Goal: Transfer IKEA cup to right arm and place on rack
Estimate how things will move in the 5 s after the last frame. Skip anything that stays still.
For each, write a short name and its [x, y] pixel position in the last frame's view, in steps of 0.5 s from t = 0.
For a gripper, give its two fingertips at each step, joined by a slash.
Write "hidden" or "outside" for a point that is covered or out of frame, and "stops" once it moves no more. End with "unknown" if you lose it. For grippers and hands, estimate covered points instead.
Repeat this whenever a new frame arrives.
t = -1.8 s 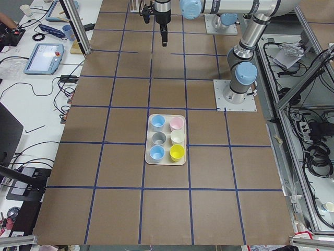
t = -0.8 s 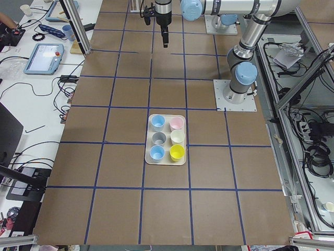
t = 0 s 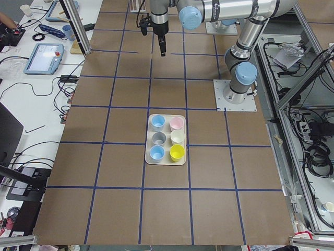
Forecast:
light blue cup: [158, 123] [158, 123] [158, 123] [158, 123] [158, 123] [158, 123] [158, 123] [157, 122] [155, 117] [152, 99] [149, 75]
robot's left gripper: [163, 56]/[162, 45] [160, 72]/[160, 59] [154, 97]/[158, 84] [149, 118]/[156, 105] [148, 126]/[155, 115] [149, 129]/[155, 119] [151, 131]/[156, 121] [154, 129]/[156, 124] [153, 125]/[153, 124] [149, 108]/[149, 108] [147, 76]/[147, 76]

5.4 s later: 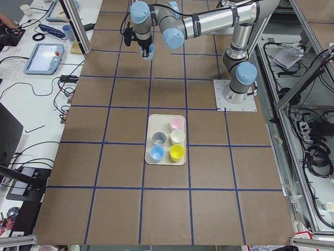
light blue cup: [148, 52] hidden hidden [161, 1] hidden hidden hidden hidden hidden hidden hidden
robot's left gripper: [147, 56]/[147, 55] [152, 30]/[152, 30] [152, 12]/[152, 11] [158, 6]/[158, 5] [165, 5]/[165, 4] [166, 1]/[166, 1] outside stops

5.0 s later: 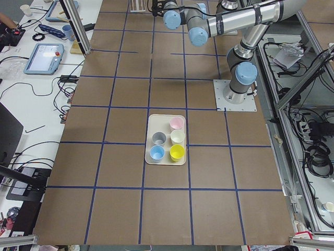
robot's left gripper: outside outside outside [169, 5]/outside [170, 13]/outside [167, 29]/[165, 13] [163, 50]/[160, 35] [163, 60]/[161, 48] [165, 52]/[166, 42] [168, 51]/[168, 40] [166, 54]/[165, 43]

